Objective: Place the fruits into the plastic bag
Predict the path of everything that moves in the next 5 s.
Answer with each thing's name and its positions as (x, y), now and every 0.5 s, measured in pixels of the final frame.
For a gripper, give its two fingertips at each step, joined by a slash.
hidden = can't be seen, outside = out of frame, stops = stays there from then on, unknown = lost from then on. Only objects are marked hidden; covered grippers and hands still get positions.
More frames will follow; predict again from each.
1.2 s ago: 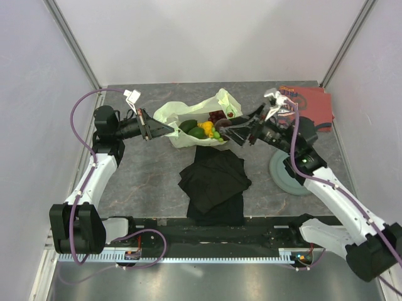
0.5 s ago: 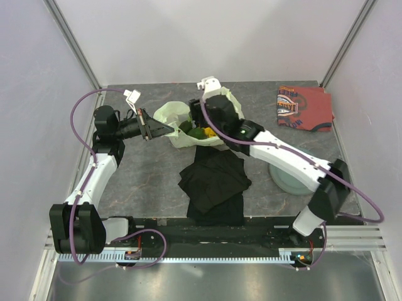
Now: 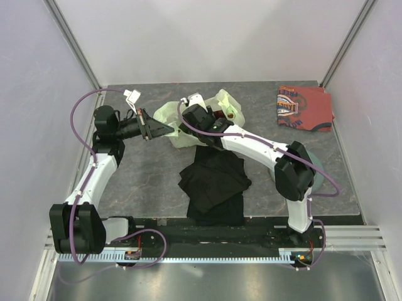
light green plastic bag: (199, 122) (199, 122) (198, 122) (198, 123) (197, 123) (196, 124) (197, 124) (199, 119) (203, 111) (206, 115) (207, 116)
yellow lemon: hidden hidden hidden hidden (217, 132) (216, 132) (216, 132) (218, 132) (221, 131) (224, 137) (224, 138)
robot's left gripper: (174, 129)/(174, 129) (174, 129)/(174, 129) (174, 129)/(174, 129) (174, 129)/(174, 129) (174, 129)/(174, 129) (174, 129)/(174, 129) (174, 129)/(174, 129) (174, 128)/(174, 128) (163, 88)/(163, 88) (167, 94)/(167, 94) (161, 92)/(170, 92)
robot's right gripper: (198, 130)/(211, 125) (200, 132)/(213, 128) (196, 133)/(213, 127) (188, 125)/(205, 118) (208, 106)/(229, 99) (219, 117)/(238, 113) (227, 110)/(248, 107) (238, 112)/(238, 112) (247, 61)/(247, 61) (248, 83)/(248, 83) (240, 82)/(265, 79)

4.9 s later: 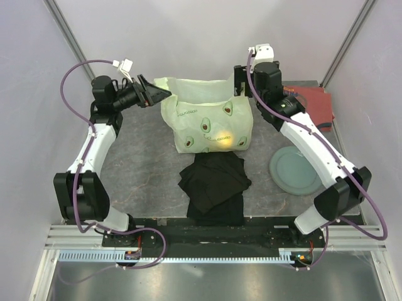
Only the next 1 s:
robot's left gripper: (163, 93)/(171, 92) (141, 98)/(157, 98) (136, 126)/(154, 125)
robot's right gripper: (239, 81)/(263, 78) (245, 93)/(270, 86) (262, 109)/(288, 106)

